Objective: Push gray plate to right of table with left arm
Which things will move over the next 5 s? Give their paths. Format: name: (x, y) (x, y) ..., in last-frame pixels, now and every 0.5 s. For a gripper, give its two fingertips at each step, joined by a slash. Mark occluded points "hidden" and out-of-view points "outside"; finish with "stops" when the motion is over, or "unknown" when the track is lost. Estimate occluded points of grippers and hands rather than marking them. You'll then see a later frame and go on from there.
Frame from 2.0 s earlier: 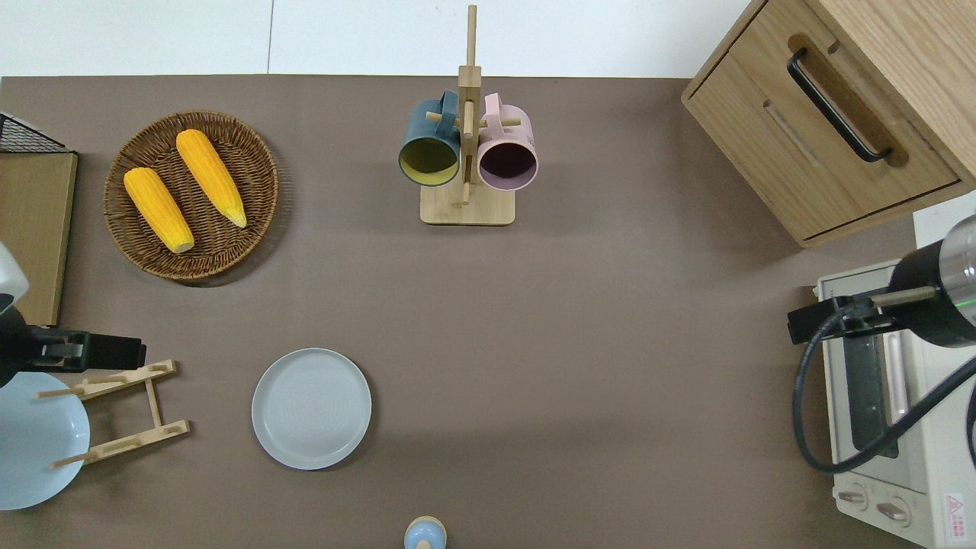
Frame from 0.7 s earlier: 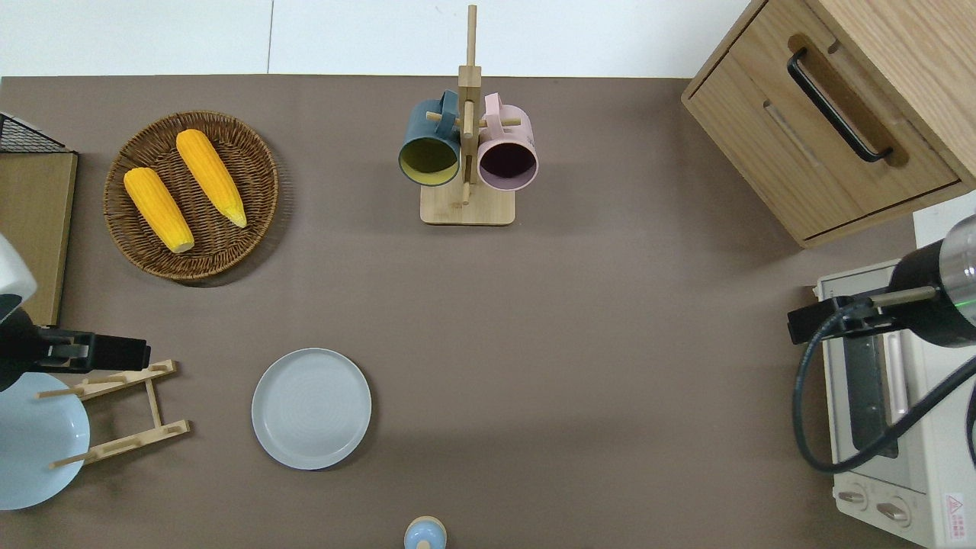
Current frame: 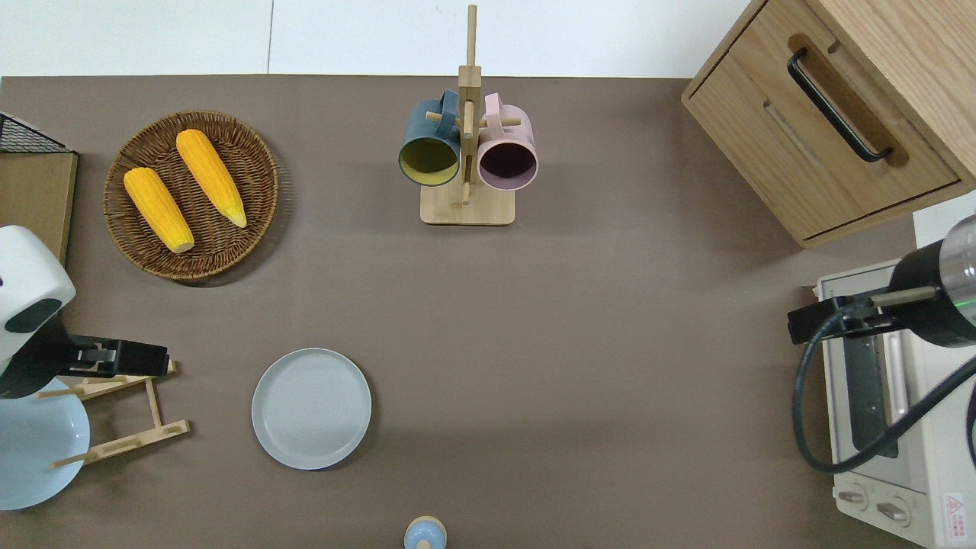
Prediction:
left gripper: (166, 355)/(166, 364) (195, 358)/(195, 367) (233, 373)/(233, 381) (244, 385)/(244, 393) (263, 400)/(263, 407) (283, 406)/(283, 413) stops

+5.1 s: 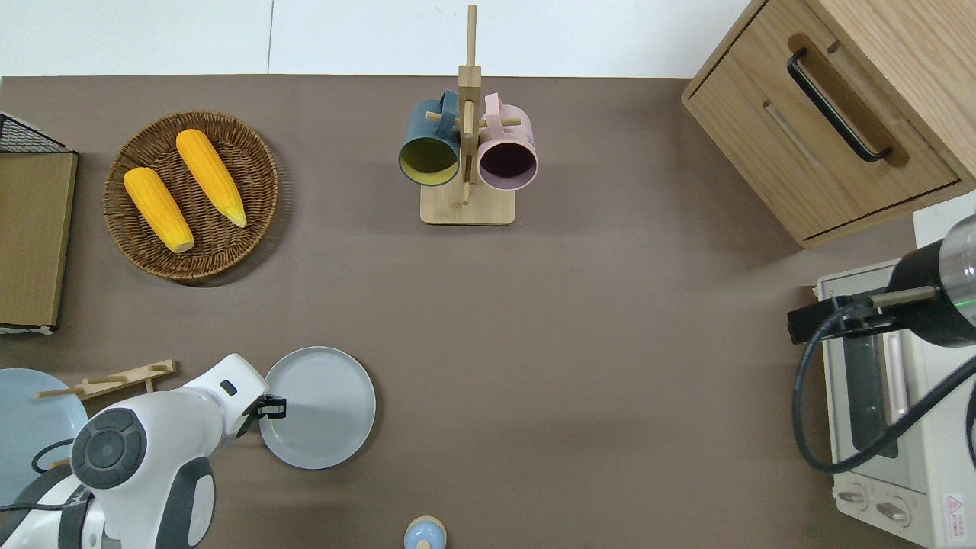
gray plate: (317, 407) (321, 405) (366, 402) (416, 400) (450, 398) (502, 392) (564, 384) (615, 385) (633, 387) stops
left gripper: (285, 404)/(285, 412) (289, 403)/(289, 410) (337, 403)/(337, 410) (390, 405)/(390, 411) (426, 402)/(426, 409) (481, 396)/(481, 403) (545, 391)/(545, 397) (601, 394)/(601, 400) (620, 395)/(620, 401) (594, 380)/(594, 387) (557, 360)/(557, 368)

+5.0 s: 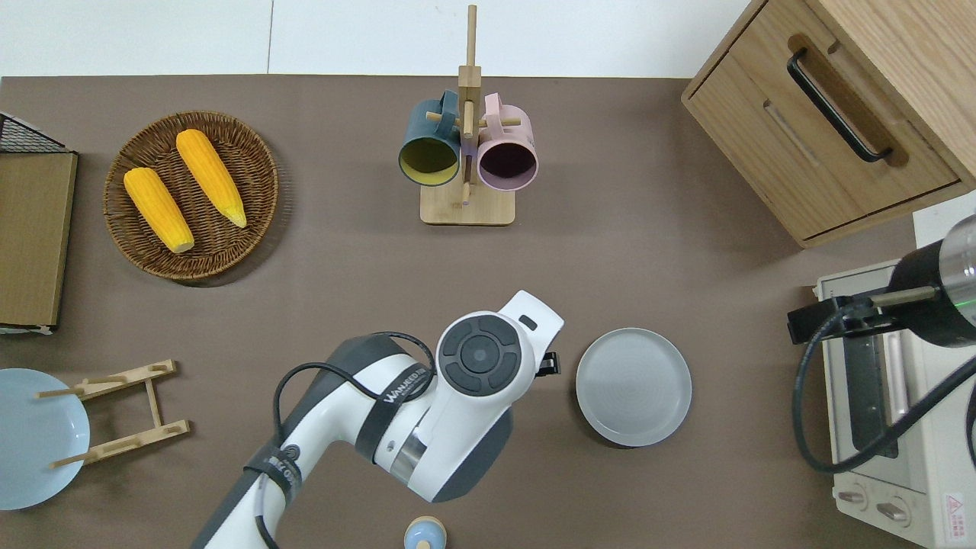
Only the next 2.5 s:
left gripper: (557, 360)/(557, 368) (523, 351)/(523, 359) (410, 339)/(410, 346) (293, 343)/(292, 352) (235, 345)/(234, 354) (152, 351)/(152, 360)

